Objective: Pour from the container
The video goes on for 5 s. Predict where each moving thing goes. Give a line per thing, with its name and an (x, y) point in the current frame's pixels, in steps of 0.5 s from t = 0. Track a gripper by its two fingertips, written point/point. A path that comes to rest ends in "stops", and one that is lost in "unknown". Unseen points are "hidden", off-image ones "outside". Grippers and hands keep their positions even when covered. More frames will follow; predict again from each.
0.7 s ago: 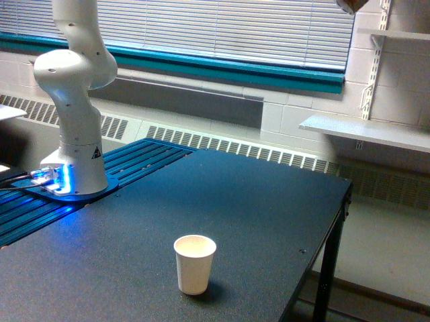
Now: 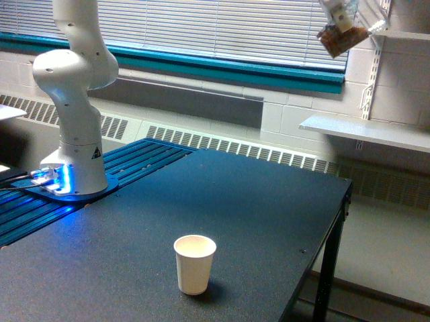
clear plastic container of almonds: (352, 28) (321, 50) (290, 71) (249, 104) (215, 134) (193, 158) (179, 178) (169, 186) (164, 192) (162, 198) (162, 202)
gripper: (348, 33)/(348, 34) (326, 51)/(327, 51) (287, 78)/(289, 78) (244, 115)/(245, 115) (209, 143)/(211, 143) (188, 164)/(191, 164) (175, 183)/(177, 183) (166, 189)/(168, 189) (160, 196)/(163, 196) (157, 201)/(160, 201) (158, 204)/(160, 204)

